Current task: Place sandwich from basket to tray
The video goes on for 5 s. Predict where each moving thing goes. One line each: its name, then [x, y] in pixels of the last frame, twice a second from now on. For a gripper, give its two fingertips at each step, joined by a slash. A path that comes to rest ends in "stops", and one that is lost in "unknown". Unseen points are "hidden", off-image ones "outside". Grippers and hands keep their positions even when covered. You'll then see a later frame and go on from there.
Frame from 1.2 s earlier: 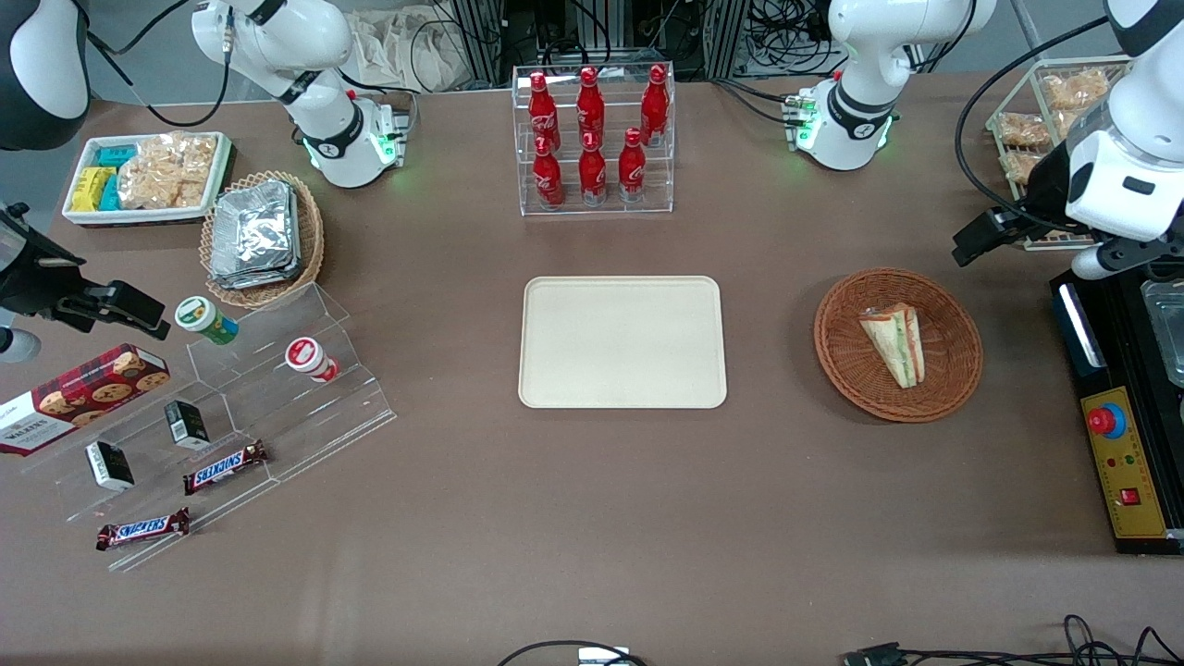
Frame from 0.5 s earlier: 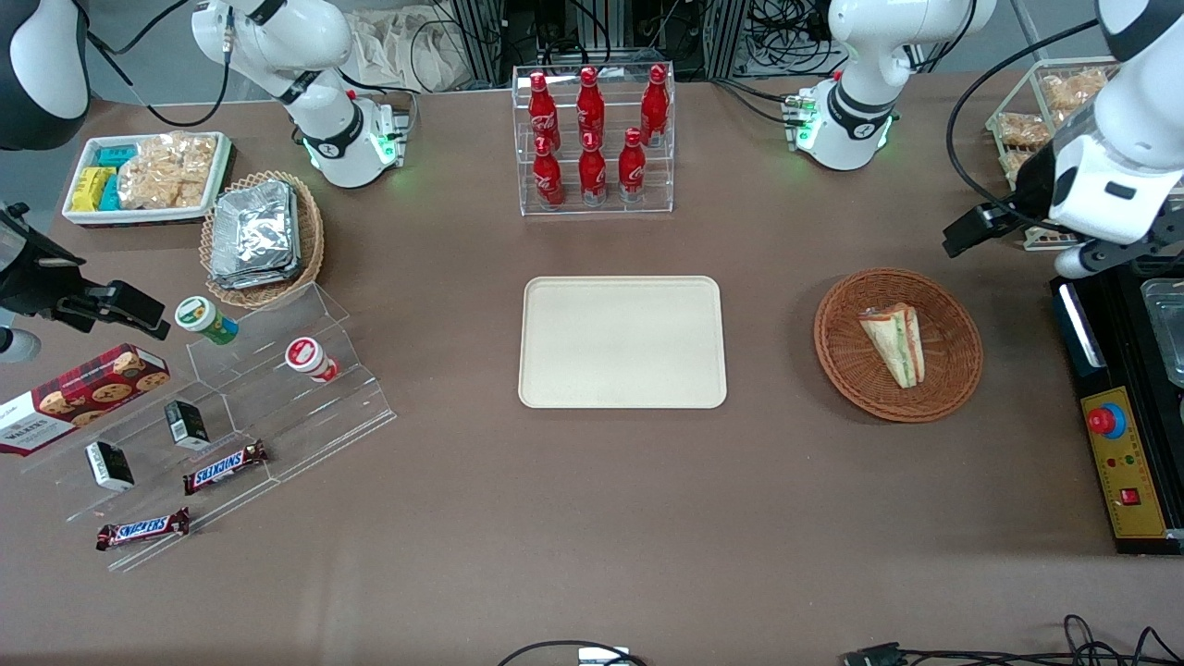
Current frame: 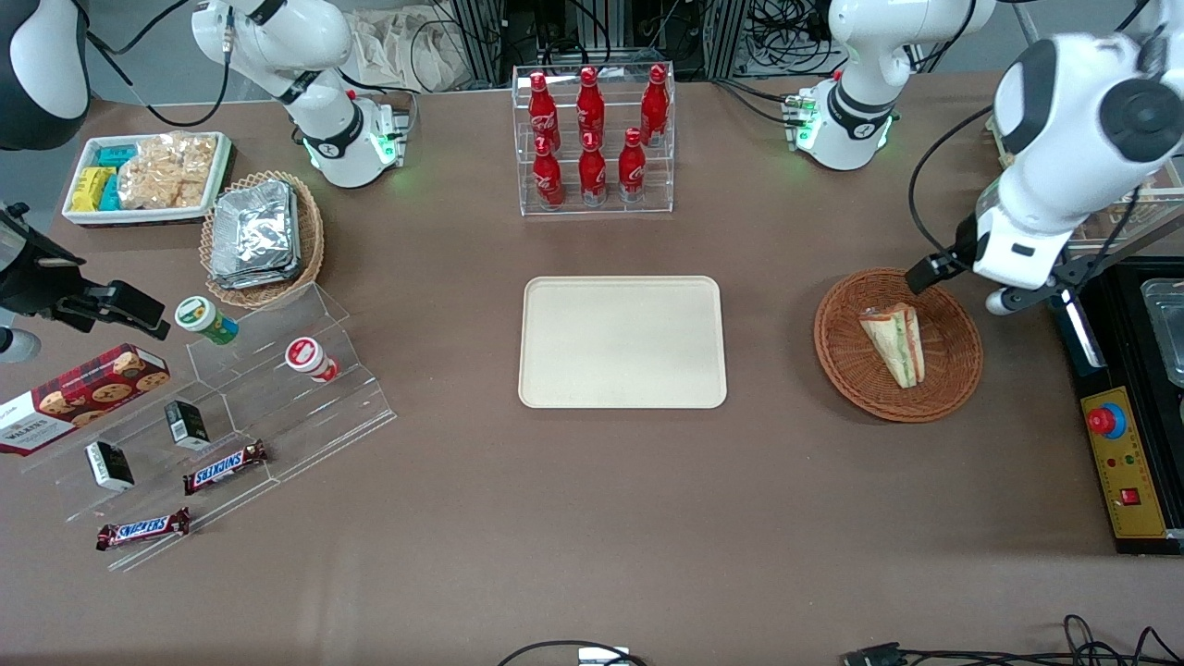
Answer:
wrapped triangular sandwich: [895, 342] [895, 342] [896, 343] [901, 342] [927, 326] [994, 257] [860, 281] [712, 311] [692, 339] [691, 352] [692, 353]
gripper: [915, 288]/[969, 264] [899, 312]/[943, 290] [882, 329]/[921, 309] [887, 328]/[905, 318] [922, 304]/[932, 299] [994, 231]/[1008, 225] [843, 249]/[858, 245] [707, 258]/[721, 256] [677, 307]/[688, 306] [686, 332]/[696, 330] [678, 336]/[705, 330]

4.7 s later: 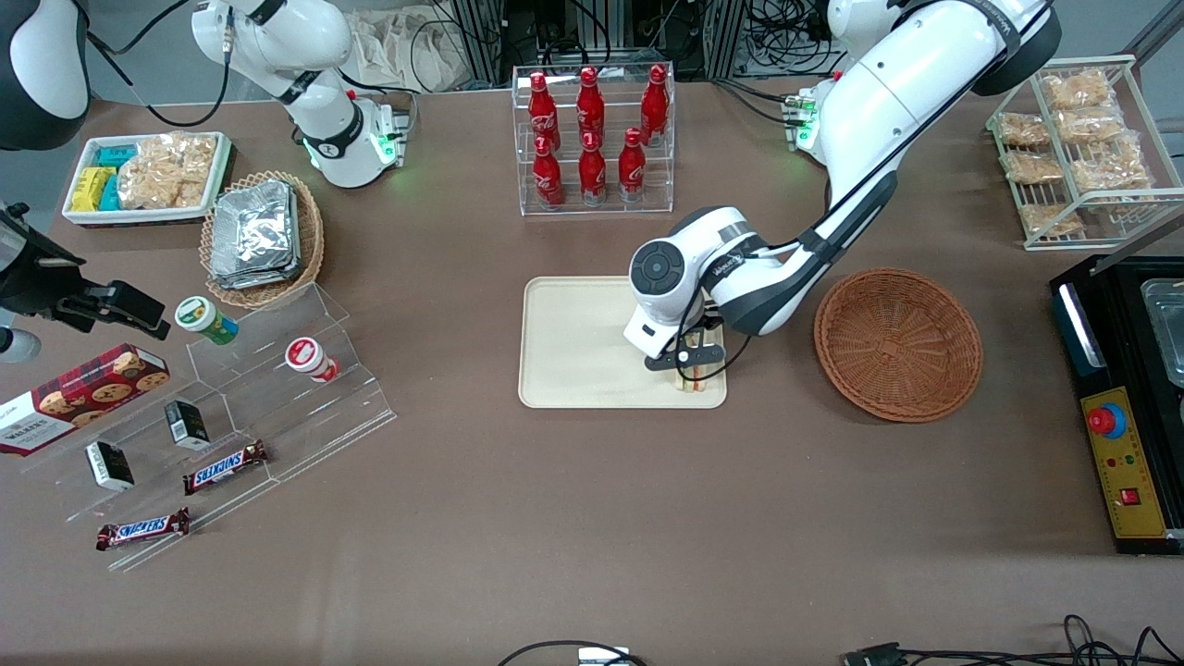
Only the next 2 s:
gripper: [686, 332]/[695, 331] [679, 336]/[719, 325] [792, 308]/[856, 293] [960, 282]/[1029, 263] [977, 259]/[1044, 244]

